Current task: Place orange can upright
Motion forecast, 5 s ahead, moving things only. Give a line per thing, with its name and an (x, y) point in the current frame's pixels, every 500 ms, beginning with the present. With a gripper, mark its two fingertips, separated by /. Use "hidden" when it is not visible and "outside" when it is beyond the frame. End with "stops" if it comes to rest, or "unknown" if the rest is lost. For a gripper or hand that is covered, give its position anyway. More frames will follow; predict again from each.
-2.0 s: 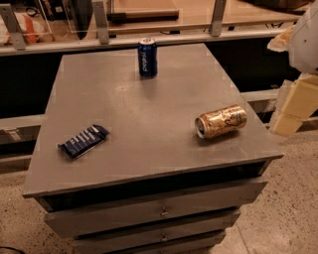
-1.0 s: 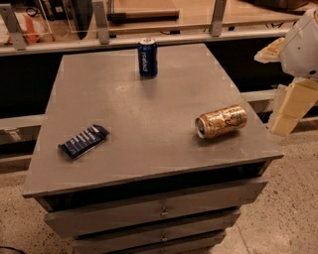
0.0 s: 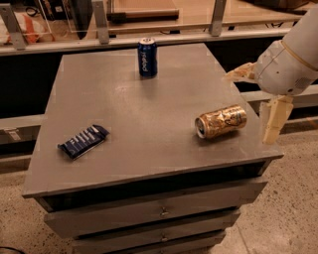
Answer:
orange soda can: (221, 122) (221, 122) (221, 122) (221, 122) (221, 122) (220, 121) (219, 121) (217, 118) (218, 108) (211, 96) (202, 86)
robot gripper: (224, 78)/(266, 146) (216, 84)/(258, 150) (211, 88)/(251, 152) (205, 89)/(245, 153) (198, 89)/(238, 154) (199, 99)/(226, 145) (200, 110)/(215, 136) (199, 105)/(211, 132) (201, 93)/(208, 121) (196, 80)/(201, 102) (191, 69)/(191, 88)

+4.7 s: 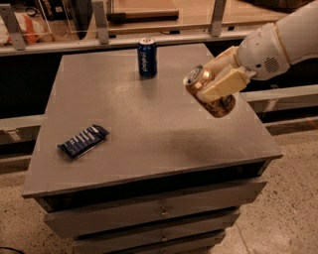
orange soda can: (209, 92) (198, 83) (189, 89) (180, 100) (175, 104) (172, 105) (171, 106) (170, 107) (168, 110) stops
robot gripper: (194, 76)/(198, 96) (189, 66)/(187, 85) (184, 70)/(177, 90) (179, 81)/(169, 103) (176, 86)/(164, 106) (175, 87)/(161, 105) (175, 87)/(160, 106) (175, 88)/(160, 107) (173, 90)/(158, 109) (172, 91)/(156, 111) (171, 92)/(156, 111)

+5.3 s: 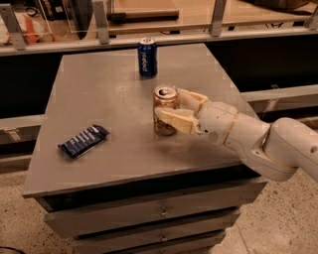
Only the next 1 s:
robot gripper: (171, 91)/(155, 110) (187, 84)/(154, 127) (193, 81)/(160, 135)

